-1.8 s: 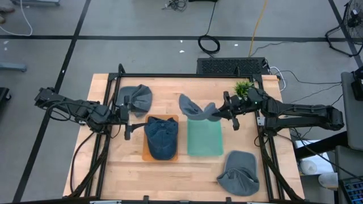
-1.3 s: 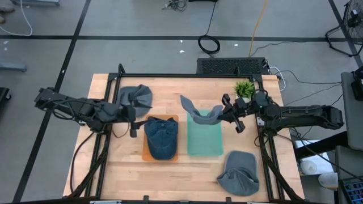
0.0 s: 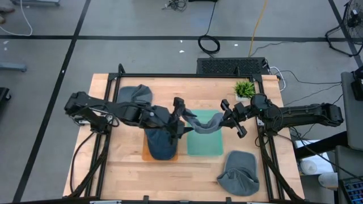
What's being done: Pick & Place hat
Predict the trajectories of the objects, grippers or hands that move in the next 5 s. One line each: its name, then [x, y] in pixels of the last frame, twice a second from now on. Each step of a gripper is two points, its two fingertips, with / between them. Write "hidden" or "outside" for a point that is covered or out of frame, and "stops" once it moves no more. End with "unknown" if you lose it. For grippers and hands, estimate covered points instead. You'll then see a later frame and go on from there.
grey baseball cap: [203, 123] [203, 123] [202, 123] [201, 123] [177, 137] [175, 123] [182, 120] [193, 119] [204, 118] stops
robot's left gripper: [197, 116]/[194, 128] [196, 116]/[195, 128] [195, 124]/[194, 131] [193, 128]/[193, 128] [178, 123]/[178, 123] [174, 114]/[174, 114] [181, 111]/[181, 111] [197, 107]/[197, 107] [205, 110]/[205, 110] stops
robot's right gripper: [216, 124]/[216, 124] [215, 125]/[215, 125] [215, 124]/[215, 124] [215, 122]/[215, 121] [217, 115]/[215, 110] [221, 86]/[223, 82] [236, 78]/[240, 74] [235, 80]/[239, 76] [236, 79]/[240, 75] [236, 79]/[240, 75] [233, 83]/[237, 78]

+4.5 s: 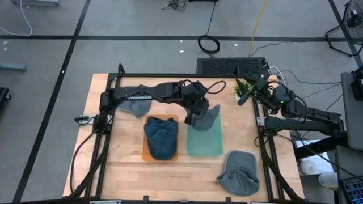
grey baseball cap: [203, 117] [203, 118] [203, 121] [204, 125] [204, 128] [204, 126] stops
robot's left gripper: [206, 111]/[206, 111] [204, 110]/[204, 110] [203, 116]/[203, 116] [202, 128]/[202, 128] [199, 119]/[199, 119] [198, 111]/[198, 113] [202, 111]/[201, 121] [194, 110]/[191, 121] [186, 106]/[184, 116] [209, 95]/[207, 105] [182, 88]/[183, 98]
robot's right gripper: [236, 79]/[240, 75] [233, 83]/[237, 78] [232, 84]/[236, 80] [232, 82]/[236, 78] [231, 83]/[235, 79] [229, 84]/[233, 80] [229, 84]/[233, 80] [229, 86]/[233, 82] [229, 87]/[233, 83] [229, 87]/[233, 83] [225, 92]/[228, 87]

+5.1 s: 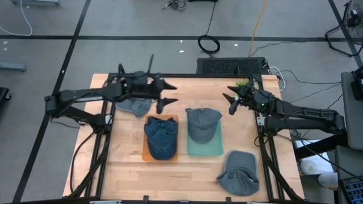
robot's left gripper: [177, 88]/[178, 99] [154, 93]/[155, 104] [149, 103]/[149, 112] [149, 106]/[148, 114] stops
robot's right gripper: [223, 93]/[227, 87] [213, 95]/[218, 86] [204, 106]/[207, 97] [210, 121]/[211, 111] [223, 136]/[223, 125] [229, 148]/[226, 137] [232, 159]/[229, 148] [234, 162]/[229, 151] [233, 160]/[228, 150] [237, 161]/[232, 152] [234, 159]/[228, 150]

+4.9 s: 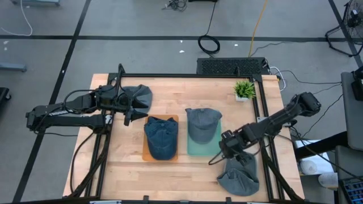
grey baseball cap: [239, 174] [239, 174] [239, 175] [241, 178] [240, 180] [235, 172] [226, 164] [218, 156] [206, 139] [200, 119] [201, 104]
robot's left gripper: [148, 107]/[148, 115] [148, 108]/[148, 116] [148, 109]/[148, 117] [148, 109]/[148, 117] [148, 109]/[148, 116] [148, 108]/[148, 115] [149, 107]/[148, 115] [150, 106]/[148, 114] [150, 105]/[148, 113] [152, 101]/[152, 108] [161, 100]/[160, 105]
robot's right gripper: [235, 158]/[229, 150] [231, 160]/[226, 152] [231, 163]/[225, 155] [232, 163]/[230, 161] [239, 162]/[238, 162] [234, 155]/[234, 155] [236, 150]/[236, 150] [230, 140]/[230, 140] [221, 125]/[221, 125] [221, 108]/[221, 108] [220, 103]/[220, 103]

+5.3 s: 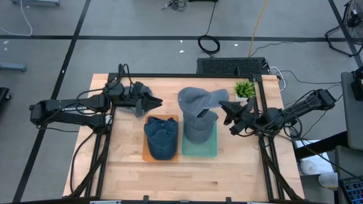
grey baseball cap: [200, 101] [199, 102] [200, 102] [201, 102] [202, 103] [201, 105] [199, 108] [180, 110] [160, 112] [153, 116] [163, 124]
robot's left gripper: [163, 101]/[162, 104] [163, 91]/[161, 94] [169, 92]/[166, 93] [174, 96]/[170, 97] [186, 101]/[183, 104] [184, 105]/[183, 106] [178, 107]/[177, 108] [174, 103]/[174, 103] [158, 99]/[158, 99] [150, 110]/[150, 110] [156, 119]/[156, 120]
robot's right gripper: [219, 102]/[219, 102] [216, 107]/[216, 107] [221, 107]/[221, 107] [221, 107]/[221, 107] [221, 107]/[221, 107] [220, 105]/[220, 105] [217, 105]/[218, 105] [207, 127]/[208, 121] [206, 126]/[207, 119] [203, 120]/[204, 114] [200, 119]/[201, 115]

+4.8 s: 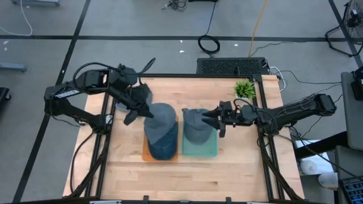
grey baseball cap: [159, 121] [168, 127] [172, 126] [178, 127] [184, 127] [187, 121] [194, 118] [205, 113] [206, 111] [201, 111] [197, 111]
robot's left gripper: [154, 116]/[154, 116] [160, 121]/[160, 121] [165, 118]/[165, 119] [175, 120]/[175, 121] [180, 121]/[179, 121] [178, 116]/[178, 119] [167, 105]/[164, 117] [159, 98]/[157, 113] [161, 95]/[161, 109] [168, 98]/[167, 112] [179, 106]/[176, 121]
robot's right gripper: [202, 119]/[202, 115] [200, 119]/[200, 116] [201, 122]/[200, 118] [200, 127]/[197, 122] [201, 129]/[196, 125] [198, 127]/[198, 127] [206, 126]/[206, 126] [217, 123]/[217, 123] [216, 119]/[216, 119] [210, 120]/[210, 120] [207, 120]/[207, 120]

